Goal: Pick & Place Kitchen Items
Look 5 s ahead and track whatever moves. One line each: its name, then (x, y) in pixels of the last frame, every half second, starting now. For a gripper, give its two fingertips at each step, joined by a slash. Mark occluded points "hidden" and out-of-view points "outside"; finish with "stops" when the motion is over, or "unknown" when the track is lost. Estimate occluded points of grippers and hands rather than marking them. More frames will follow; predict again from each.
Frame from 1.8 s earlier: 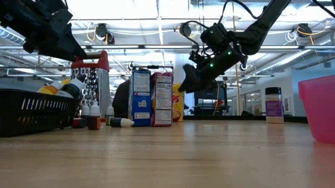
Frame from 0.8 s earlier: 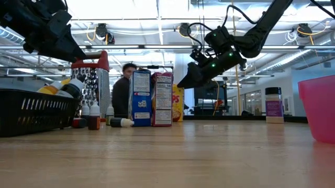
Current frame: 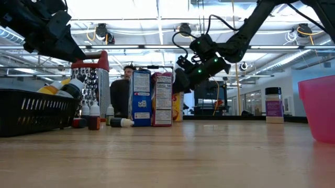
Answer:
yellow cereal box: (172, 102) (177, 89) hidden hidden hidden hidden hidden hidden hidden hidden hidden
robot's left gripper: (78, 61)/(86, 59) (78, 62)/(86, 59) (77, 62)/(86, 59) (77, 63)/(86, 60) (77, 63)/(86, 60) (77, 63)/(86, 60) (79, 62)/(88, 58) (79, 62)/(88, 58) (79, 62)/(88, 58) (81, 59)/(90, 56) (100, 51)/(109, 47)
robot's right gripper: (169, 91)/(171, 92) (173, 85)/(174, 85) (192, 37)/(192, 39) outside outside outside outside outside outside outside outside

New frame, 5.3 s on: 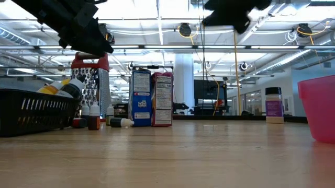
red cereal box: (162, 99) (162, 99) (162, 99) (157, 100) (154, 100) (155, 98) (163, 89) (188, 52) (252, 13) (334, 0) hidden
blue cereal box: (140, 98) (140, 98) (140, 98) (138, 98) (136, 97) (137, 97) (137, 97) (136, 97) stops
robot's left gripper: (107, 55)/(115, 51) (112, 73)/(121, 73) (119, 85)/(128, 85) (126, 83)/(134, 82) (144, 91)/(151, 90) (147, 92)/(154, 89) (144, 93)/(151, 92) (140, 90)/(148, 90) (139, 77)/(145, 74) stops
robot's right gripper: (207, 12)/(205, 25) (178, 70)/(181, 72) (173, 77)/(178, 79) (163, 86)/(168, 86) (162, 88)/(166, 88) (163, 87)/(164, 87) (168, 82)/(168, 82) (197, 41)/(197, 41) outside outside outside

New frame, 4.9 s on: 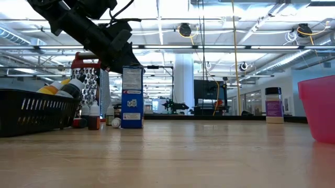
blue cereal box: (133, 97) (133, 97) (133, 97) (133, 97) (133, 97) (132, 97) (134, 97) (137, 96) (140, 96) (142, 97) (144, 97)
robot's left gripper: (140, 76)/(146, 72) (140, 76)/(146, 72) (140, 76)/(146, 72) (139, 75)/(144, 73) (130, 65)/(134, 62) (125, 71)/(119, 69) (129, 81)/(122, 82) (139, 83)/(133, 84) (140, 89)/(134, 89) (140, 88)/(136, 87) (140, 88)/(135, 86)
robot's right gripper: outside outside outside outside outside/(239, 8) (192, 47)/(193, 53) (169, 53)/(171, 58) (164, 64)/(167, 69) (148, 75)/(151, 79) (150, 84)/(155, 87) (156, 89)/(157, 89)

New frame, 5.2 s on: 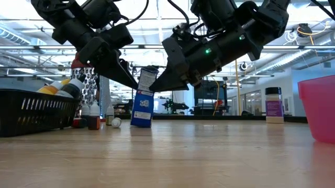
blue cereal box: (144, 98) (170, 62) (225, 22) (284, 11) (333, 23) (333, 46) (334, 64) hidden hidden hidden hidden
robot's left gripper: (140, 88)/(135, 86) (139, 89)/(138, 88) (139, 89)/(138, 87) (138, 89)/(138, 87) (139, 89)/(139, 86) (140, 88)/(140, 85) (140, 87)/(140, 84) (141, 87)/(140, 84) (143, 84)/(143, 81) (129, 91)/(128, 90) (118, 101)/(117, 101)
robot's right gripper: (157, 89)/(157, 89) (177, 62)/(177, 62) (242, 2)/(242, 2) outside outside outside outside outside (259, 0)/(252, 14) (214, 47)/(211, 55) (201, 51)/(198, 59)

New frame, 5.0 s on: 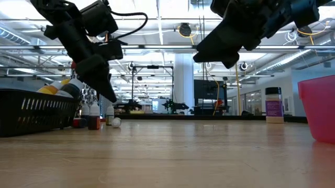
yellow-green dropper bottle: (110, 115) (110, 115) (110, 115) (108, 101) (92, 70) (55, 60) (47, 74) (46, 89) stops
robot's left gripper: (118, 101)/(117, 101) (113, 110)/(112, 109) (116, 117)/(115, 117) (114, 108)/(113, 108) (97, 75)/(96, 74) (66, 64)/(64, 61) (50, 60)/(45, 54) (73, 58)/(67, 51) (99, 70)/(94, 63) (101, 99)/(95, 98) (101, 108)/(95, 109)

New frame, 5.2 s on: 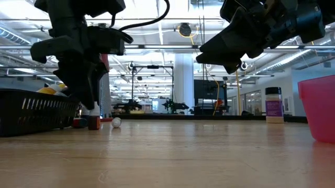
red-orange dropper bottle: (94, 116) (113, 122) (124, 125) (124, 125) (124, 125) (110, 106) (96, 87) (82, 68) (26, 81) hidden hidden
robot's left gripper: (98, 109)/(94, 109) (98, 105)/(98, 105) (119, 96)/(117, 95) (121, 112)/(117, 112) (120, 118)/(116, 119) (125, 132)/(123, 133) (119, 113)/(119, 113) (80, 73)/(79, 72) (23, 83)/(22, 83) (35, 83)/(29, 85) (96, 85)/(95, 81)

